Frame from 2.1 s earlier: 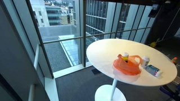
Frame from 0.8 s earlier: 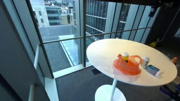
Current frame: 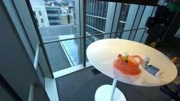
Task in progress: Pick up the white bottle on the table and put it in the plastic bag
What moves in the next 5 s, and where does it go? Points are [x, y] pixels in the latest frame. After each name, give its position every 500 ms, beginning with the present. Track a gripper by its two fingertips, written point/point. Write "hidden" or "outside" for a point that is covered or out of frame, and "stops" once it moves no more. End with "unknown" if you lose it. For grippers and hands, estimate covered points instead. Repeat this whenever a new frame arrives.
white bottle: [145, 62] [145, 62] [145, 62] [145, 62] [145, 62] [145, 62] [144, 61] [144, 60] [144, 60] [145, 60] [145, 55]
black robot gripper: [148, 33]/[156, 34] [147, 34]/[157, 35] [145, 38]/[156, 39] [144, 47]/[156, 47] [145, 54]/[157, 54] [145, 56]/[156, 56] [143, 55]/[154, 55] [141, 54]/[152, 54] [141, 56]/[150, 56] [141, 57]/[148, 57] [141, 53]/[149, 52]

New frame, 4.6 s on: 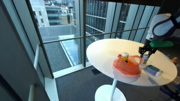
white bottle: [145, 60] [145, 54] [140, 51] [135, 49] [135, 53] [134, 58] [133, 61] [134, 63] [132, 64] stops
black robot gripper: [141, 57]/[148, 57] [141, 51]/[149, 51] [137, 49]/[144, 48] [132, 46]/[140, 45] [131, 51]/[139, 49] [131, 55]/[138, 54] [130, 58]/[137, 57] [130, 60]/[138, 58] [130, 59]/[139, 58] [133, 56]/[143, 55] [140, 50]/[150, 48]

